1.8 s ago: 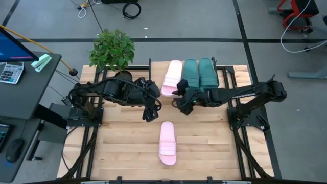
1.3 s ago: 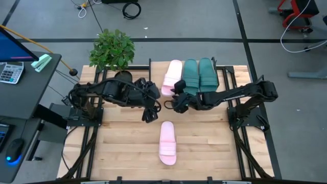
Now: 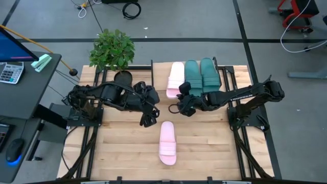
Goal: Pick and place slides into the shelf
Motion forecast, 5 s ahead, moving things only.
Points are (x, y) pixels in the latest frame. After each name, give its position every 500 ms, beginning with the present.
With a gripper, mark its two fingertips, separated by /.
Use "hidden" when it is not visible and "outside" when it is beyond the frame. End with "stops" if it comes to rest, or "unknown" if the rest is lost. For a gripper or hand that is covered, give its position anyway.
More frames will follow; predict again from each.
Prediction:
robot's left gripper: (155, 98)/(159, 111) (155, 98)/(159, 111) (152, 98)/(156, 110) (151, 99)/(154, 112) (151, 105)/(151, 119) stops
robot's right gripper: (177, 97)/(177, 95) (179, 98)/(178, 94) (183, 104)/(182, 97) (187, 143)/(185, 136) (172, 144)/(171, 139) (168, 148)/(168, 143) (168, 148)/(167, 143) (168, 147)/(168, 142) (171, 150)/(170, 145) (172, 151)/(172, 151) (171, 154)/(171, 151)

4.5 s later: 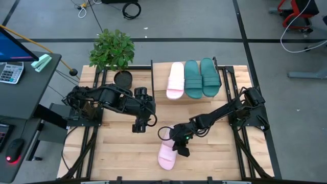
pink slide sandal: (169, 148) (169, 149) (171, 147) (180, 121) (190, 90) (197, 78) (195, 73) (190, 65) (188, 65) (186, 66) (174, 66)
robot's left gripper: (151, 106)/(151, 119) (151, 106)/(151, 119) (151, 106)/(151, 119) (151, 105)/(151, 119) (162, 100)/(163, 113) (164, 80)/(171, 92) (162, 80)/(169, 92) (164, 82)/(170, 94) (198, 103)/(198, 117) (186, 99)/(186, 112) (160, 86)/(160, 96)
robot's right gripper: (172, 151)/(172, 151) (171, 154)/(171, 151) (171, 155)/(171, 155) (177, 137)/(176, 137) (185, 97)/(185, 96) (190, 83)/(191, 83) (188, 78)/(188, 77) (185, 70)/(185, 70) (184, 70)/(184, 70) (183, 72)/(183, 71) (173, 74)/(173, 74)

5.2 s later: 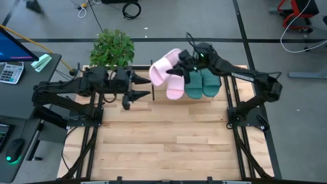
pink slide sandal: (166, 67) (156, 72) (157, 76) (162, 79) (163, 82) (163, 82) (163, 81) (163, 82) (161, 80) (168, 45) (189, 24)
robot's left gripper: (152, 82)/(151, 93) (143, 83)/(142, 93) (143, 82)/(143, 92) (143, 78)/(143, 86) (142, 77)/(143, 85) (142, 78)/(143, 86) (142, 79)/(143, 86) (142, 79)/(143, 86) (142, 79)/(143, 86) (142, 76)/(143, 83) (141, 75)/(142, 82)
robot's right gripper: (166, 71)/(166, 71) (157, 73)/(157, 73) (159, 78)/(159, 78) (165, 82)/(165, 82) (165, 84)/(165, 84) (165, 84)/(165, 84) (166, 84)/(166, 84) (165, 83)/(165, 83) (165, 83)/(164, 83) (159, 56)/(159, 56) (184, 30)/(184, 29)

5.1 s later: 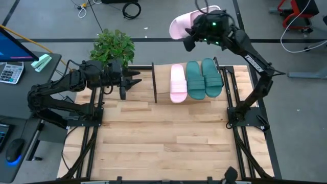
pink slide sandal: (195, 22) (188, 18) (178, 52) (181, 68) (169, 67) (172, 66) (181, 96) (187, 123) (185, 140) (178, 143) (172, 142)
robot's left gripper: (141, 73)/(142, 80) (139, 66)/(141, 72) (139, 66)/(141, 73) (139, 66)/(141, 72) (140, 66)/(142, 72) (142, 70)/(144, 76) (142, 70)/(144, 76) (145, 78)/(146, 84) (148, 101)/(148, 107) (142, 110)/(142, 116) (142, 110)/(141, 117)
robot's right gripper: (186, 29)/(186, 29) (183, 21)/(183, 21) (172, 52)/(172, 52) (179, 67)/(179, 67) (170, 63)/(170, 64) (173, 63)/(173, 63) (183, 91)/(183, 91) (187, 124)/(187, 124) (182, 144)/(182, 144) (174, 142)/(174, 142) (166, 143)/(166, 143)

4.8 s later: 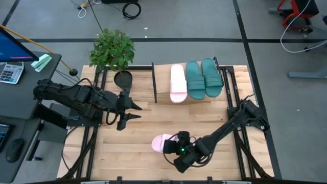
pink slide sandal: (173, 145) (171, 139) (172, 140) (167, 139) stops
robot's left gripper: (142, 110)/(141, 117) (142, 110)/(141, 117) (142, 110)/(141, 117) (142, 110)/(141, 117) (140, 113)/(140, 119) (139, 116)/(142, 118) (139, 120)/(143, 121) (145, 131)/(149, 130) stops
robot's right gripper: (167, 144)/(167, 144) (164, 136)/(164, 136) (163, 136)/(166, 137) (161, 138)/(167, 138) (189, 141)/(196, 139) (215, 136)/(222, 133) (214, 134)/(219, 130) (212, 135)/(217, 131) stops

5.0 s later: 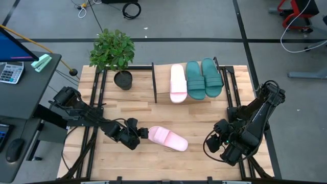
pink slide sandal: (167, 139) (167, 139) (167, 139) (167, 139) (167, 139) (168, 139) (170, 138) (172, 138) (172, 138) (168, 125) (163, 95)
robot's left gripper: (145, 132)/(149, 132) (146, 130)/(150, 130) (146, 130)/(150, 130) (146, 131)/(150, 132) (148, 134)/(152, 134) (149, 134)/(153, 134) (151, 131)/(154, 130) (154, 129)/(155, 129) (158, 127)/(159, 127) (159, 110)/(159, 111) (149, 66)/(150, 67)

